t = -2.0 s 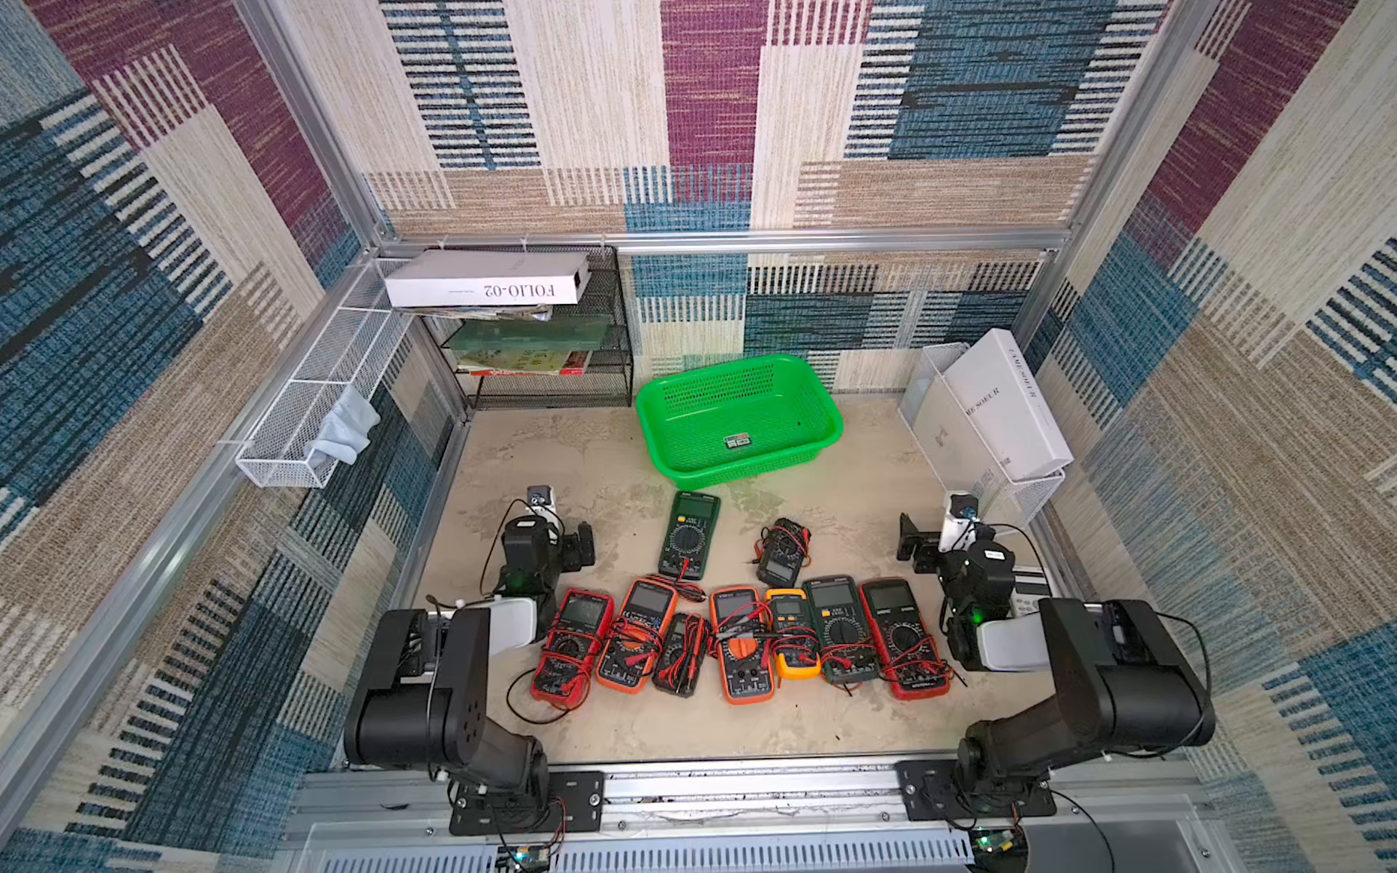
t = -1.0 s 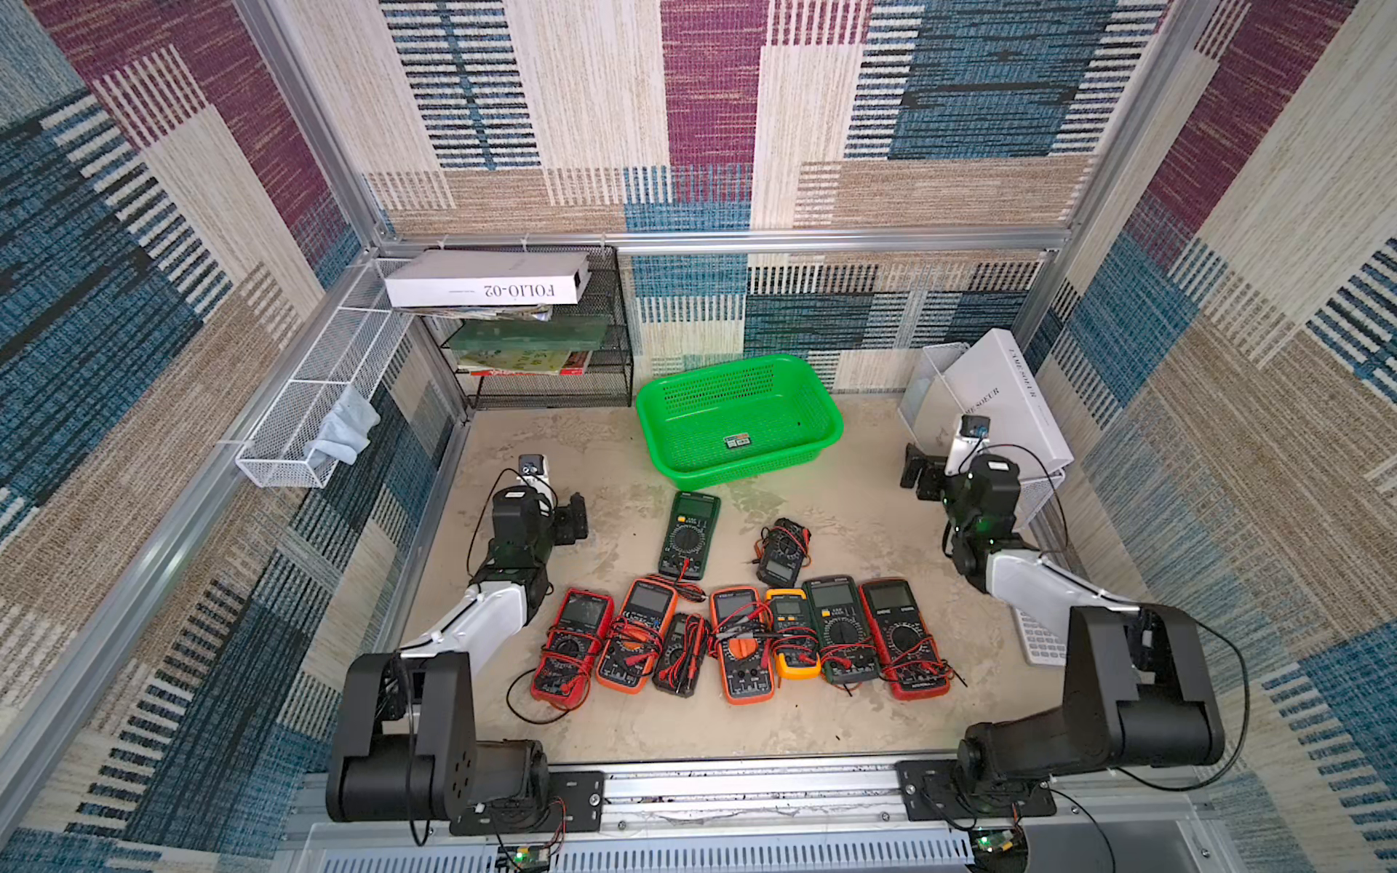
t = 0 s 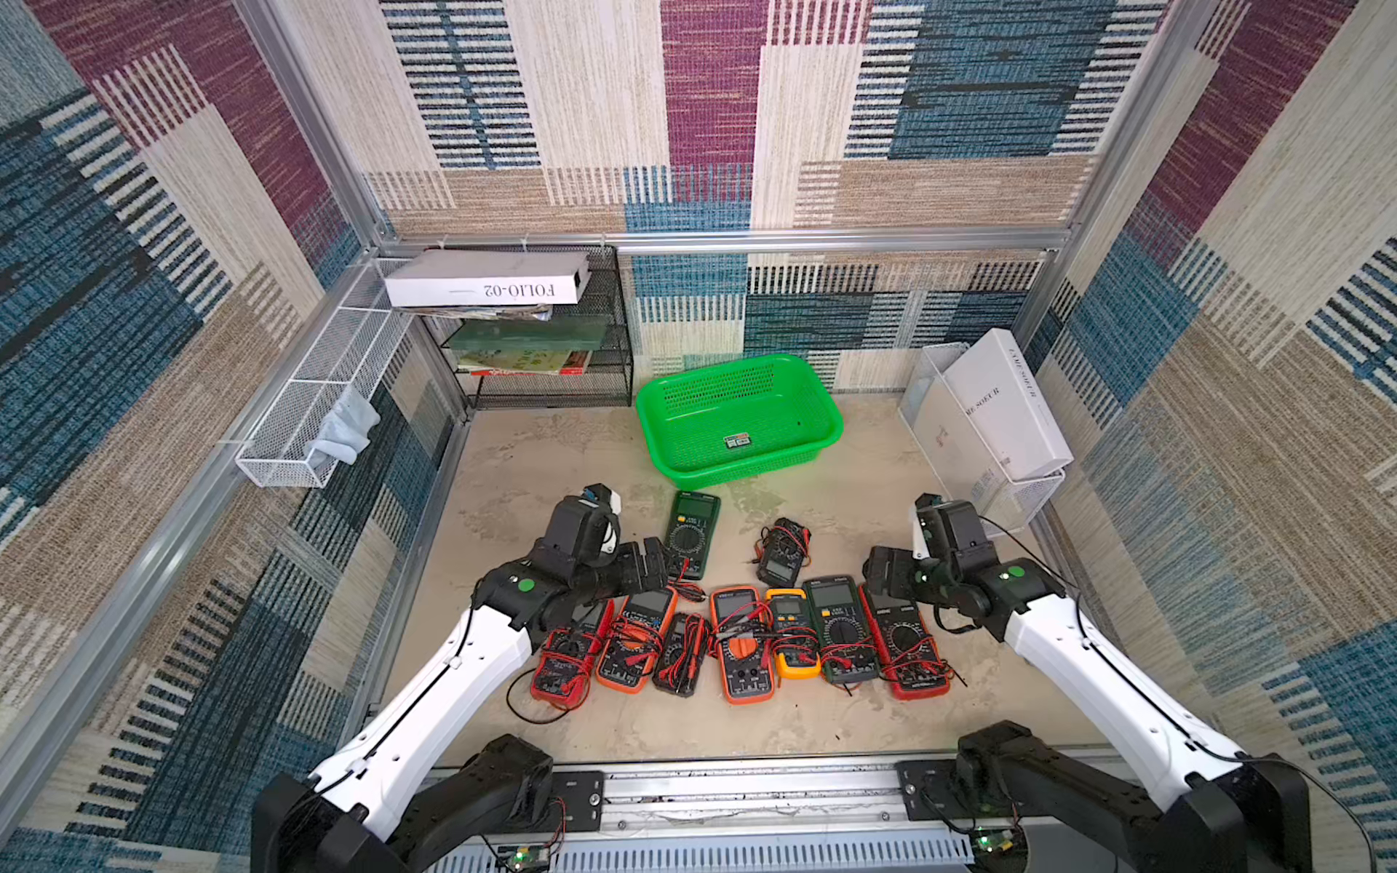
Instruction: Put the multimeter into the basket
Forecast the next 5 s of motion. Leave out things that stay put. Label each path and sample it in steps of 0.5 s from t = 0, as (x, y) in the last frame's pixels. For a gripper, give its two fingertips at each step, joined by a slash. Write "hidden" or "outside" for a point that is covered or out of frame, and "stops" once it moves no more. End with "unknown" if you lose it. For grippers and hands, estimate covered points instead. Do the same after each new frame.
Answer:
red multimeter: (904, 637) (904, 637) (904, 637) (902, 633) (904, 622) (904, 622) (901, 620) (901, 620) (901, 620) (906, 618) (910, 609)
robot's left gripper: (616, 569)/(670, 558) (633, 573)/(688, 565) (645, 572)/(699, 565) (653, 573)/(706, 567) (660, 573)/(713, 568) stops
robot's right gripper: (867, 568)/(924, 578) (878, 611)/(937, 633) (876, 622)/(934, 644) (872, 619)/(930, 640) (880, 596)/(937, 620) (875, 605)/(932, 626) (871, 612)/(929, 629) (872, 608)/(930, 626) (872, 610)/(929, 627) (875, 606)/(932, 624) (881, 597)/(938, 616)

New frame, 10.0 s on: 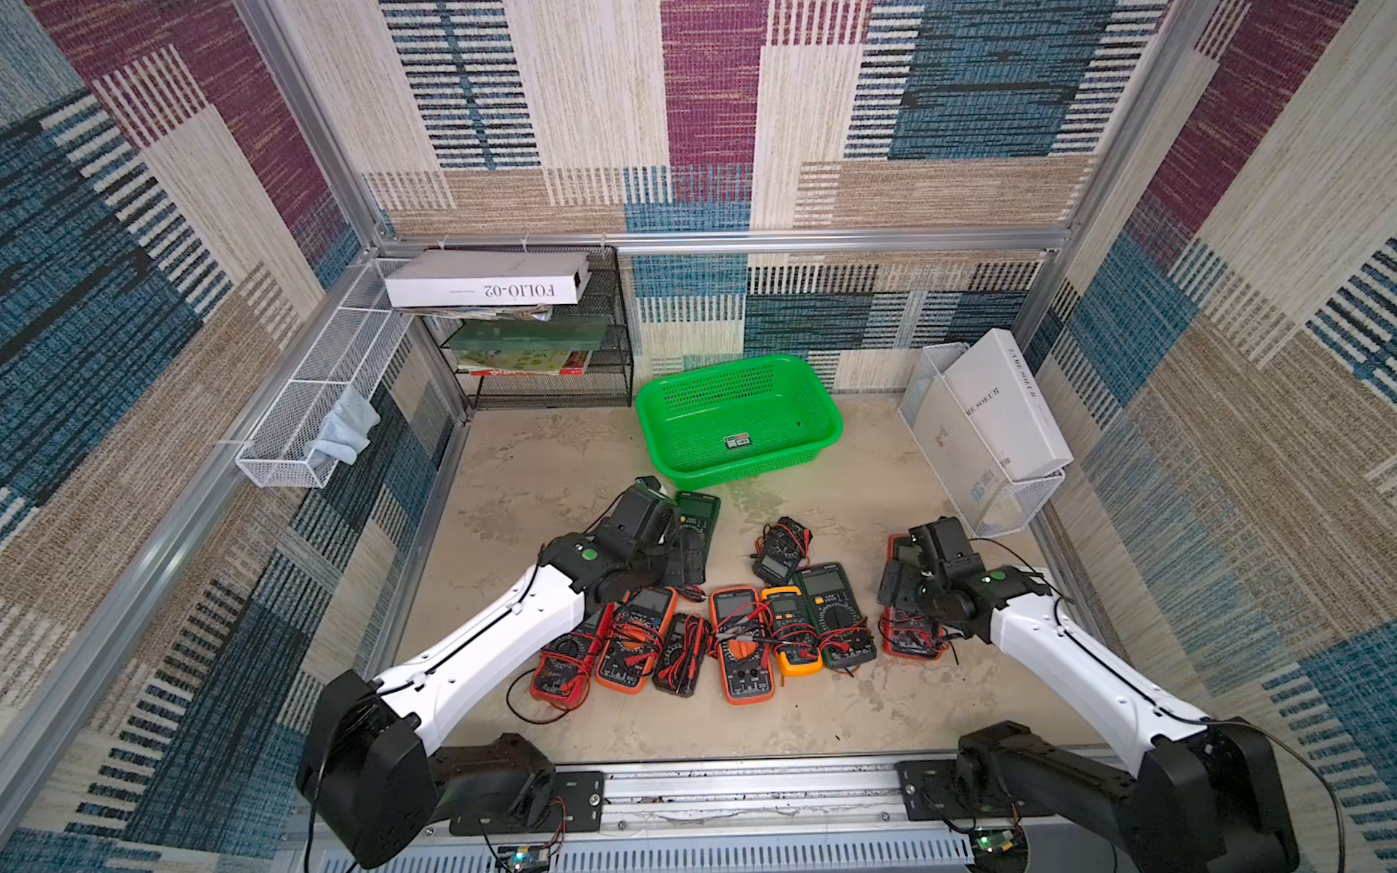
red multimeter: (912, 596) (915, 593) (917, 591) (919, 587) (918, 570) (917, 548) (903, 489) (861, 387) (814, 363) (793, 380) (794, 403)
robot's left gripper: (646, 561)/(704, 557) (646, 558)/(703, 554) (645, 557)/(703, 553) (645, 555)/(702, 551) (641, 549)/(699, 546) (639, 536)/(698, 534) (627, 506)/(686, 502) (623, 506)/(682, 501) (630, 508)/(687, 504) stops
robot's right gripper: (886, 586)/(943, 604) (889, 583)/(945, 602) (891, 581)/(948, 600) (892, 578)/(949, 597) (892, 561)/(949, 580) (892, 541)/(948, 560) (882, 484)/(938, 502) (836, 376)/(885, 391) (787, 344)/(830, 355) (767, 373)/(807, 382) (769, 402)/(810, 408)

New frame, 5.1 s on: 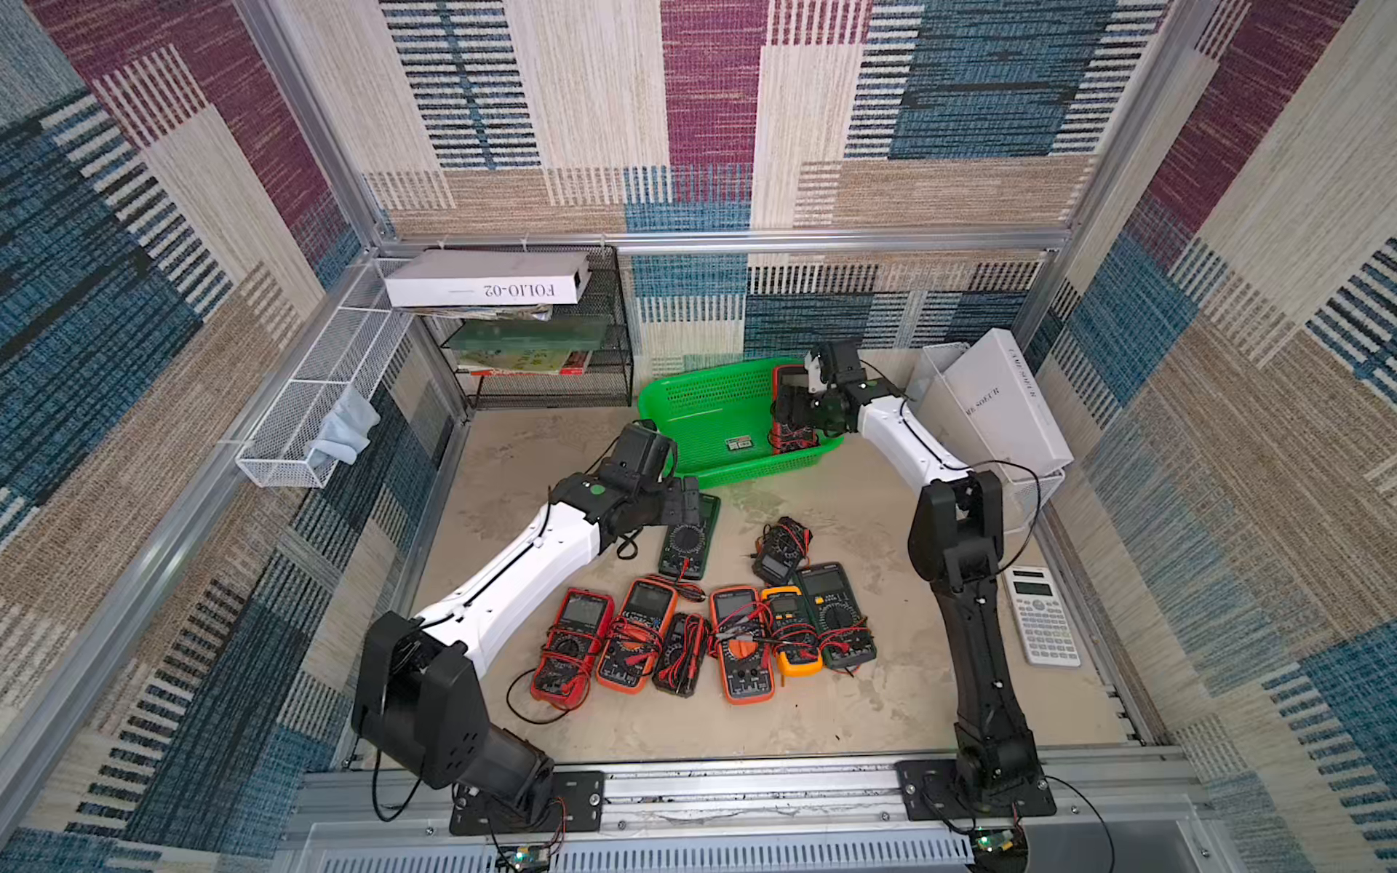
red multimeter: (794, 408) (808, 423) (819, 432) (819, 432) (816, 435) stops
dark grey multimeter: (836, 615) (836, 615) (836, 615) (836, 615) (836, 615) (836, 615) (836, 615) (836, 615) (837, 615) (843, 609) (857, 574)
green plastic basket: (742, 421) (751, 430) (764, 434) stops
robot's left gripper: (638, 502)/(695, 498) (639, 501)/(696, 496) (642, 494)/(698, 490) (643, 492)/(699, 487) (644, 490)/(700, 485) (645, 491)/(702, 487) (629, 533)/(686, 527) (635, 556)/(690, 548) (637, 557)/(693, 549) (638, 556)/(693, 548) (640, 539)/(696, 530)
robot's right gripper: (772, 408)/(813, 415) (785, 424)/(828, 432) (794, 433)/(838, 441) (796, 433)/(842, 441) (797, 414)/(844, 419) (791, 410)/(840, 415) (814, 514)/(868, 518) (823, 598)/(878, 604) (812, 613)/(868, 616) (814, 615)/(867, 616) (832, 577)/(881, 583)

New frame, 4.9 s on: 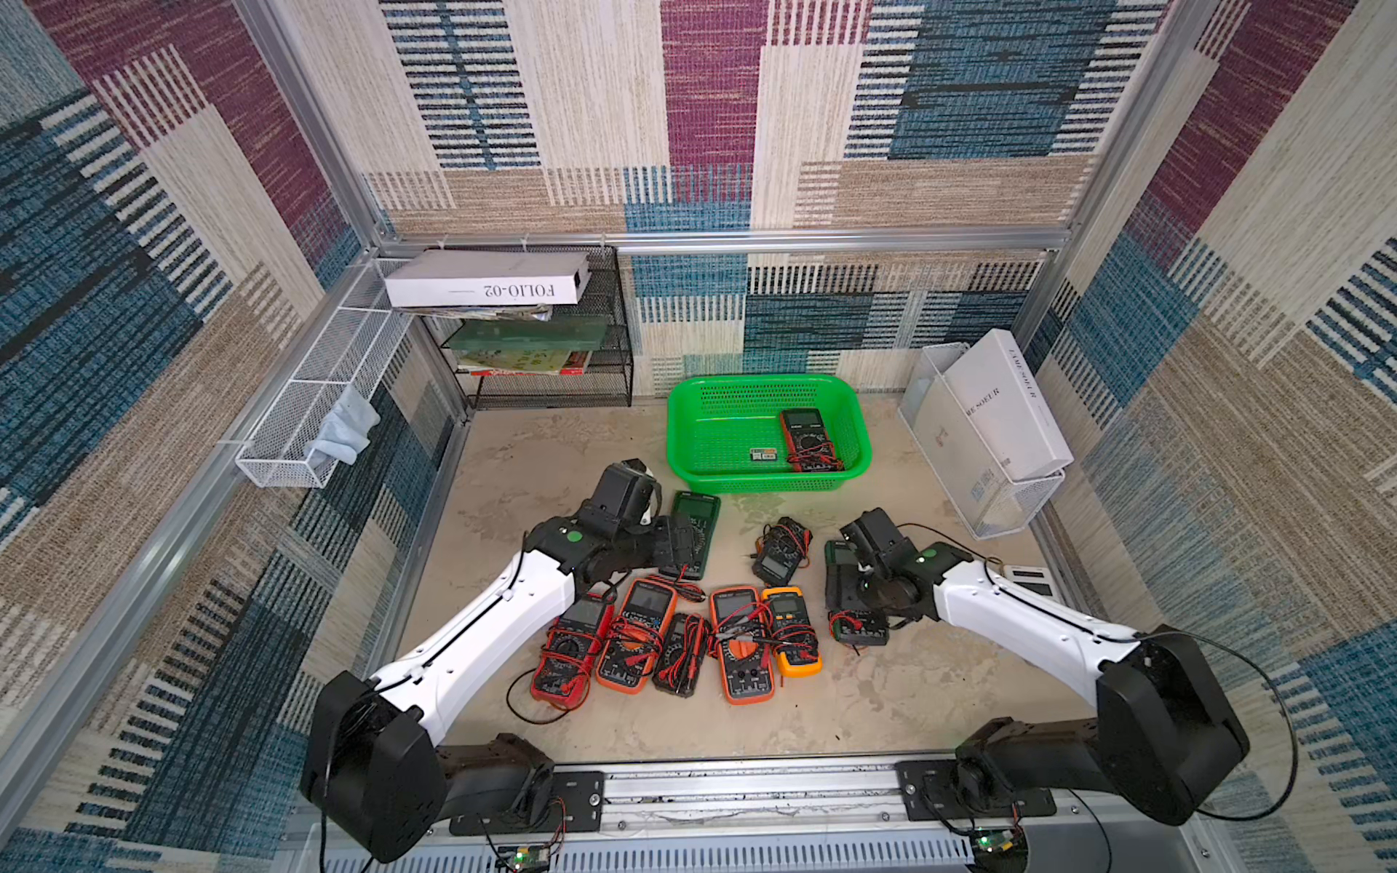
dark grey multimeter: (856, 591) (838, 500) (784, 402) (766, 417) (768, 436) stops
robot's left gripper: (640, 546)/(695, 538) (647, 509)/(703, 501) (646, 507)/(702, 500) (644, 506)/(700, 499) (644, 507)/(700, 499) (644, 508)/(700, 500) (638, 517)/(694, 510) (630, 546)/(687, 539) (633, 555)/(688, 549) (663, 534)/(714, 539) (666, 547)/(715, 553)
robot's right gripper: (829, 592)/(877, 597) (815, 484)/(864, 490) (757, 400)/(801, 401) (740, 416)/(780, 416) (748, 439)/(787, 440) (757, 435)/(802, 437) (761, 429)/(809, 431) (774, 508)/(826, 510) (778, 576)/(833, 575) stops

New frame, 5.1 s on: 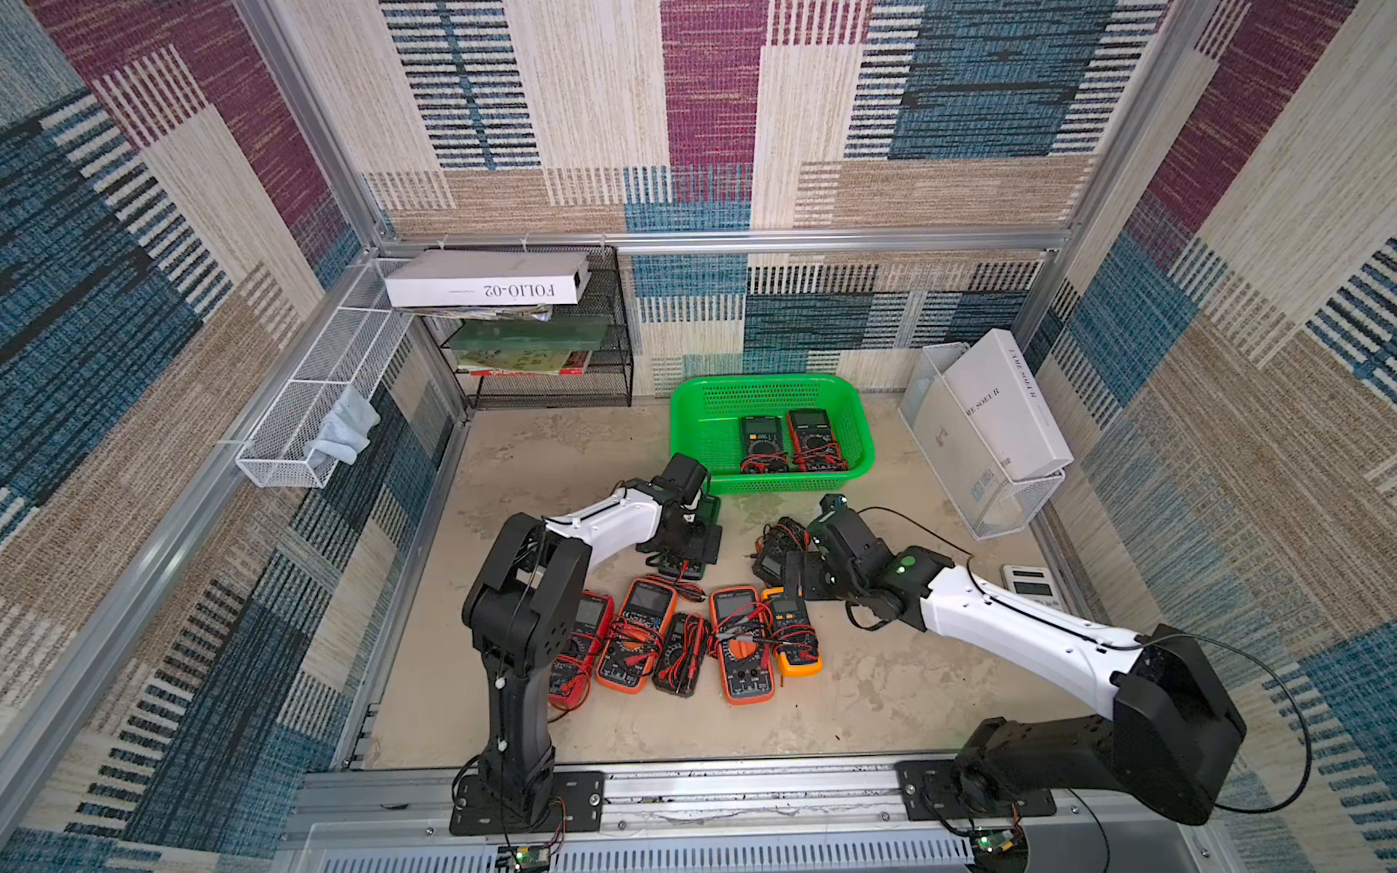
dark green multimeter: (688, 537) (686, 535) (688, 537) (683, 535) (679, 530) (707, 457) (730, 410) (730, 417) (725, 432) (720, 438) (718, 441)
robot's left gripper: (665, 547)/(714, 554) (669, 542)/(706, 548) (669, 542)/(711, 547) (665, 539)/(709, 542) (658, 536)/(704, 536) (691, 458)/(737, 457) (715, 407)/(759, 407) (716, 412)/(758, 412) (699, 423)/(740, 421) (697, 438)/(737, 435) (695, 443)/(738, 437)
robot's right gripper: (783, 571)/(838, 571) (789, 566)/(844, 568) (792, 565)/(847, 567) (798, 559)/(853, 564) (810, 544)/(865, 551) (820, 523)/(873, 533) (822, 513)/(874, 524) stops

